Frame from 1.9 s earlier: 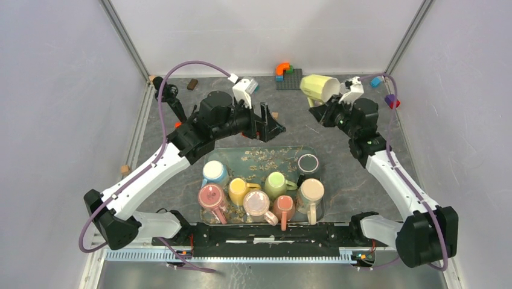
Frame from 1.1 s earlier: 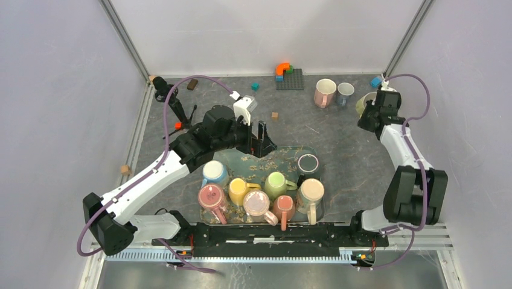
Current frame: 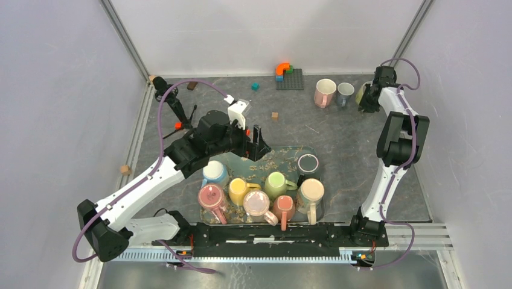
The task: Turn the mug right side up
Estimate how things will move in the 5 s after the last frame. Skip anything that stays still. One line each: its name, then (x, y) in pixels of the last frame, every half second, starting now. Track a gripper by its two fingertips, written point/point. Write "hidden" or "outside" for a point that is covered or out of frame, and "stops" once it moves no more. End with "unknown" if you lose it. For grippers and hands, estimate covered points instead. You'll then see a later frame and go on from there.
dark grey mug: (308, 168) (308, 168) (308, 168) (308, 168) (308, 169) (307, 170) (307, 170) (306, 170) (303, 169) (296, 168) (291, 168)
robot's left gripper: (251, 140)/(270, 148) (250, 140)/(269, 149) (250, 140)/(268, 149) (253, 143)/(271, 151) (256, 147)/(274, 155) (254, 149)/(272, 157) (254, 149)/(272, 157) (255, 151)/(273, 158) stops
robot's right gripper: (362, 109)/(364, 110) (358, 108)/(363, 110) (353, 105)/(369, 109) (353, 107)/(374, 112) (324, 139)/(346, 140) (306, 156)/(325, 157) (304, 158)/(323, 159) (301, 167)/(319, 166) (294, 167)/(310, 167) (285, 161)/(300, 162) (287, 156)/(305, 154)

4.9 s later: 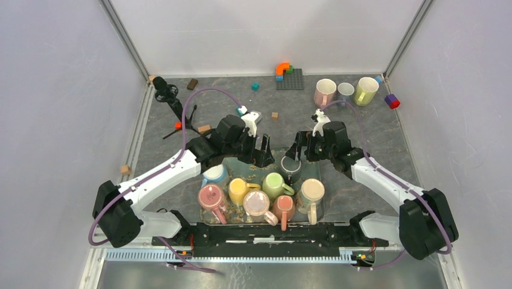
dark grey mug: (291, 168) (291, 167) (290, 166) (285, 158) (278, 154) (277, 155) (276, 155) (274, 156) (273, 155) (275, 154) (279, 156)
robot's left gripper: (255, 154)/(273, 161) (255, 154)/(273, 161) (255, 155)/(273, 162) (255, 155)/(273, 162) (254, 156)/(272, 162) (257, 160)/(275, 166) (262, 161)/(278, 166) (260, 162)/(271, 165) (253, 158)/(261, 161) (256, 158)/(264, 160) (261, 158)/(269, 162)
robot's right gripper: (286, 154)/(303, 153) (291, 169)/(308, 164) (289, 175)/(307, 168) (281, 163)/(299, 160) (271, 152)/(288, 152) (290, 133)/(309, 134) (304, 126)/(324, 128) (304, 130)/(324, 132) (303, 133)/(323, 134) (303, 135)/(323, 136) (303, 137)/(323, 138)

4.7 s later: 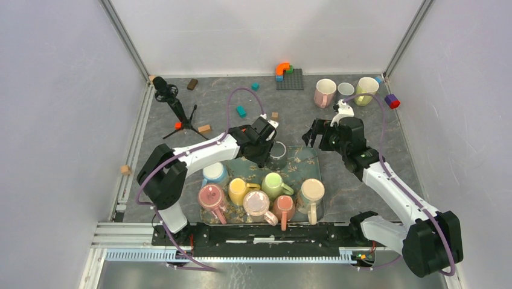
dark grey mug: (277, 156) (280, 156) (284, 156) (288, 155) (287, 149) (284, 133) (287, 114) (292, 98) (297, 91) (301, 88) (302, 86)
robot's left gripper: (258, 159)/(266, 163) (262, 160)/(269, 164) (266, 158)/(272, 164) (272, 160)/(274, 162) (272, 158)/(274, 160) (269, 142)/(271, 143) (273, 129)/(276, 130) (282, 110)/(284, 111) (289, 104)/(291, 105) (292, 103)/(294, 103) (293, 102)/(296, 103)
robot's right gripper: (303, 136)/(323, 137) (303, 138)/(323, 139) (303, 139)/(322, 140) (303, 140)/(323, 140) (304, 141)/(323, 142) (303, 136)/(323, 136) (293, 134)/(309, 129) (288, 131)/(296, 125) (291, 128)/(293, 124) (290, 126)/(291, 124) (292, 115)/(291, 112)

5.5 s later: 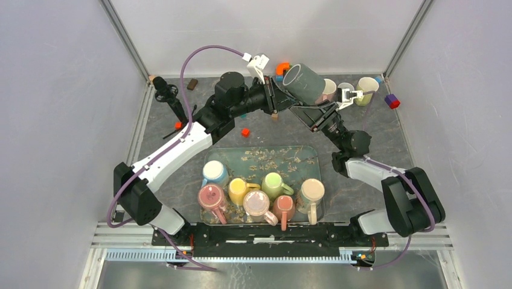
dark grey mug: (304, 84) (303, 84) (302, 86) (299, 90) (300, 100) (312, 108) (326, 110) (337, 119) (357, 118) (369, 123) (374, 118)
robot's left gripper: (296, 100)/(298, 101) (295, 101)/(297, 101) (293, 103)/(296, 104) (289, 109)/(296, 110) (284, 115)/(295, 118) (280, 117)/(291, 120) (274, 123)/(287, 126) (271, 127)/(284, 130) (271, 128)/(284, 132) stops
robot's right gripper: (291, 107)/(289, 105) (289, 107)/(289, 106) (289, 109)/(290, 108) (291, 111)/(293, 110) (298, 117)/(300, 117) (308, 123)/(311, 123) (322, 126)/(325, 126) (335, 134)/(338, 135) (355, 129)/(359, 130) (366, 134)/(369, 135) (369, 127)/(372, 128)

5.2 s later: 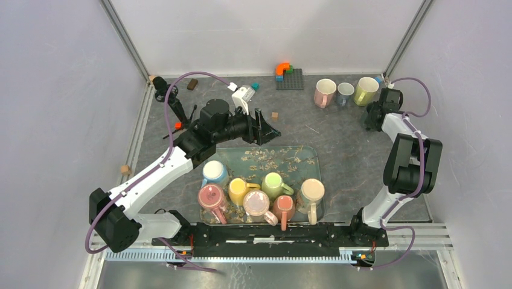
blue and white mug: (214, 173) (214, 173) (214, 173) (214, 173) (214, 173) hidden (223, 168) (243, 165) (244, 163) (247, 162) (253, 160)
robot's left gripper: (269, 129)/(281, 134) (269, 130)/(281, 135) (269, 133)/(280, 138) (255, 146)/(270, 150) (208, 158)/(231, 156) (200, 174)/(223, 171) (213, 173)/(235, 169) (231, 160)/(252, 156) (223, 165)/(240, 168) (231, 167)/(243, 171) (236, 164)/(249, 169)
robot's right gripper: (369, 125)/(372, 126) (368, 122)/(374, 125) (362, 120)/(381, 129) (346, 134)/(367, 141) (320, 141)/(341, 143) (316, 143)/(335, 144) (315, 144)/(334, 145) stops

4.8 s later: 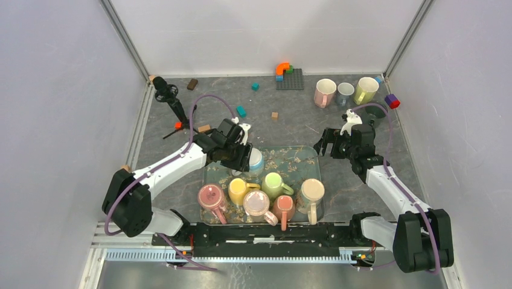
blue and white mug: (253, 160) (255, 160) (258, 160) (261, 158) (263, 155) (267, 147) (279, 125) (290, 103) (296, 100) (302, 99) (306, 96)
robot's left gripper: (238, 166)/(249, 170) (238, 162)/(249, 168) (247, 167)/(253, 170) (249, 166)/(255, 170) (254, 164)/(256, 165) (256, 154)/(259, 155) (263, 143)/(266, 144) (281, 112)/(284, 112) (289, 111)/(292, 111) (293, 107)/(295, 108) (297, 107)/(299, 106)
robot's right gripper: (314, 146)/(334, 147) (314, 148)/(333, 148) (314, 149)/(333, 150) (314, 149)/(333, 150) (314, 149)/(334, 150) (314, 147)/(333, 148) (307, 140)/(324, 139) (296, 131)/(306, 128) (289, 129)/(291, 128) (290, 122)/(287, 123) (292, 116)/(286, 121)

